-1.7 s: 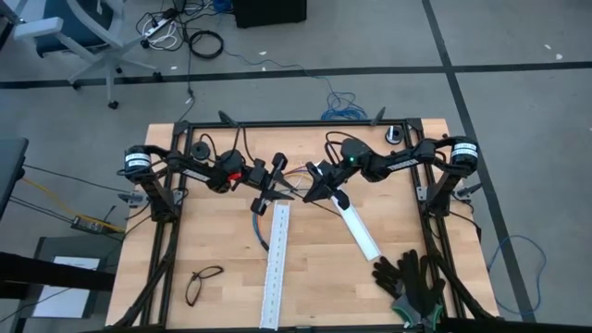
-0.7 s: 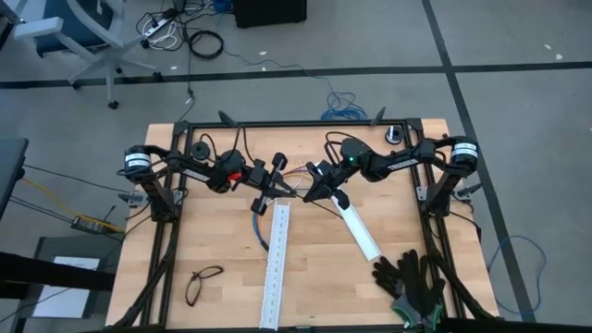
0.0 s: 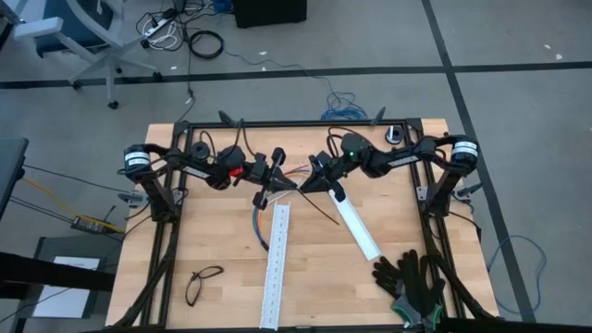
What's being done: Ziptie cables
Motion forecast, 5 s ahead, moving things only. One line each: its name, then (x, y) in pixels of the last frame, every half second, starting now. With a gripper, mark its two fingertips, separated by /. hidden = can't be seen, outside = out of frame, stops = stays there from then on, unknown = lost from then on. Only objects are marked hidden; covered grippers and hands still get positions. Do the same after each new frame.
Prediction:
black zip tie: (309, 200) (306, 193) (303, 187) (300, 180) (297, 190) (294, 199) stops
robot's left gripper: (297, 186)/(297, 186) (296, 169)/(296, 169) (291, 159)/(291, 159) (290, 158)/(290, 158) (291, 159)/(291, 159) (273, 155)/(273, 155) (247, 165)/(247, 165) (242, 181)/(242, 181) (241, 186)/(241, 186) stops
robot's right gripper: (302, 190)/(301, 188) (298, 181)/(298, 178) (295, 164)/(296, 161) (296, 161)/(298, 157) (293, 167)/(295, 160) (297, 168)/(299, 164) (292, 177)/(294, 175) (287, 177)/(291, 174) (285, 179)/(291, 176) (290, 179)/(295, 177) (287, 185)/(292, 182)

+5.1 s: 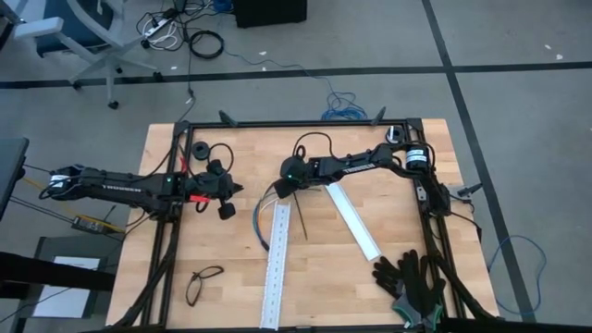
black zip tie: (297, 202) (302, 198) (314, 200) (320, 199) (317, 194) (315, 189) (316, 185) (319, 179) stops
robot's left gripper: (243, 187)/(243, 187) (243, 188)/(243, 188) (247, 186)/(247, 186) (263, 178)/(264, 182) (283, 179)/(284, 185) (282, 172)/(284, 178) (283, 175)/(284, 180) (282, 161)/(284, 166) (283, 158)/(284, 163) (292, 158)/(293, 161) (289, 152)/(291, 155)
robot's right gripper: (288, 184)/(292, 182) (286, 182)/(286, 182) (297, 181)/(297, 181) (311, 185)/(311, 185) (300, 181)/(300, 181) (301, 172)/(301, 172) (301, 176)/(301, 176) (298, 165)/(298, 165) (299, 159)/(299, 159) stops

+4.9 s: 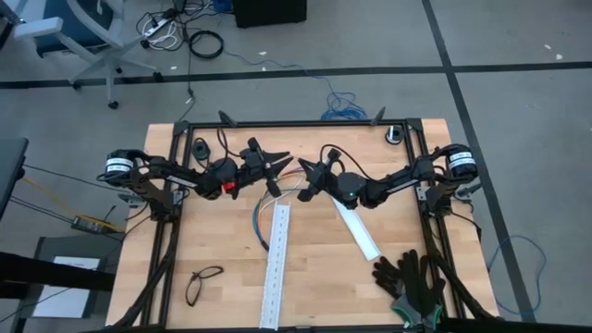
robot's left gripper: (290, 153)/(291, 156) (289, 153)/(291, 156) (289, 154)/(291, 157) (289, 153)/(291, 156) (290, 154)/(291, 157) (283, 155)/(284, 158) (277, 157)/(279, 160) (279, 154)/(281, 157) (278, 153)/(280, 155) stops
robot's right gripper: (299, 159)/(299, 159) (299, 159)/(299, 159) (292, 173)/(294, 169) (289, 174)/(292, 165) (285, 165)/(285, 165) (286, 163)/(286, 163) (286, 160)/(286, 160) (288, 160)/(288, 160) stops

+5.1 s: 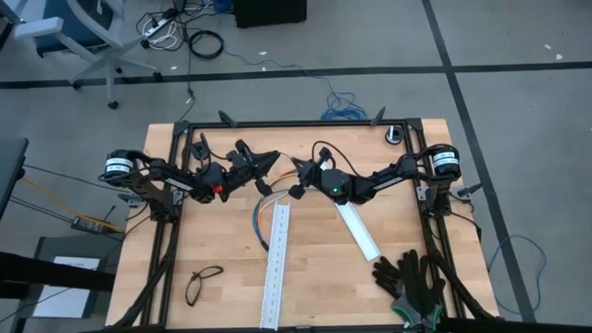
black zip tie: (313, 173) (308, 176) (303, 178) (302, 179) (302, 178) (306, 177) (307, 177) (307, 175) (305, 177) (303, 180) (300, 183)
robot's right gripper: (292, 158)/(292, 158) (289, 161)/(289, 161) (287, 164)/(287, 164) (287, 165)/(287, 165) (287, 163)/(287, 163) (288, 159)/(288, 159) (287, 158)/(287, 158) (287, 160)/(287, 160) (287, 166)/(290, 161) (291, 165)/(297, 157) (279, 171)/(282, 165)

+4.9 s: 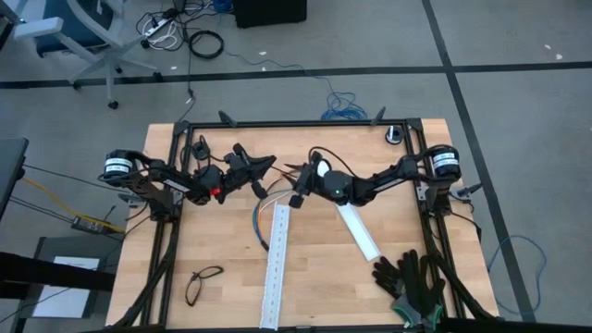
black zip tie: (302, 182) (294, 185) (286, 188) (283, 189) (283, 189) (284, 189) (284, 187) (284, 186) (285, 185) stops
robot's left gripper: (275, 157)/(275, 157) (279, 157)/(279, 157) (264, 155)/(264, 155) (242, 169)/(242, 169) (228, 183)/(228, 183) (230, 186)/(230, 186) (233, 185)/(233, 185) (233, 185)/(233, 185) (233, 185)/(233, 185) (237, 186)/(237, 186) (239, 187)/(239, 187)
robot's right gripper: (281, 172)/(284, 166) (273, 173)/(275, 167) (281, 183)/(281, 183) (268, 183)/(268, 183) (253, 189)/(253, 184) (260, 191)/(260, 185) (263, 189)/(263, 189) (262, 186)/(262, 185) (262, 184)/(262, 180) (263, 183)/(263, 178) (269, 181)/(269, 180)

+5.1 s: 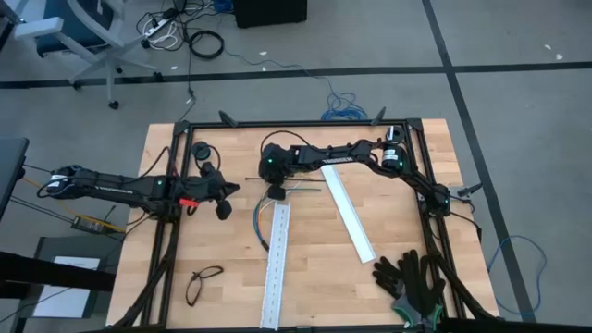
black zip tie: (285, 179) (292, 173) (326, 189) (316, 191) (306, 194) (301, 194) (303, 192) (303, 191) (303, 191) (305, 196) (305, 197)
robot's left gripper: (239, 187)/(239, 187) (241, 186)/(241, 186) (245, 185)/(245, 185) (252, 183)/(253, 187) (277, 189)/(278, 198) (287, 177)/(287, 186) (296, 175)/(295, 180) (295, 178)/(294, 182) (294, 181)/(294, 181) (296, 179)/(296, 179) (297, 179)/(295, 184)
robot's right gripper: (267, 180)/(267, 180) (276, 173)/(276, 173) (301, 189)/(301, 189) (302, 196)/(302, 196) (291, 197)/(291, 197) (295, 189)/(295, 189) stops

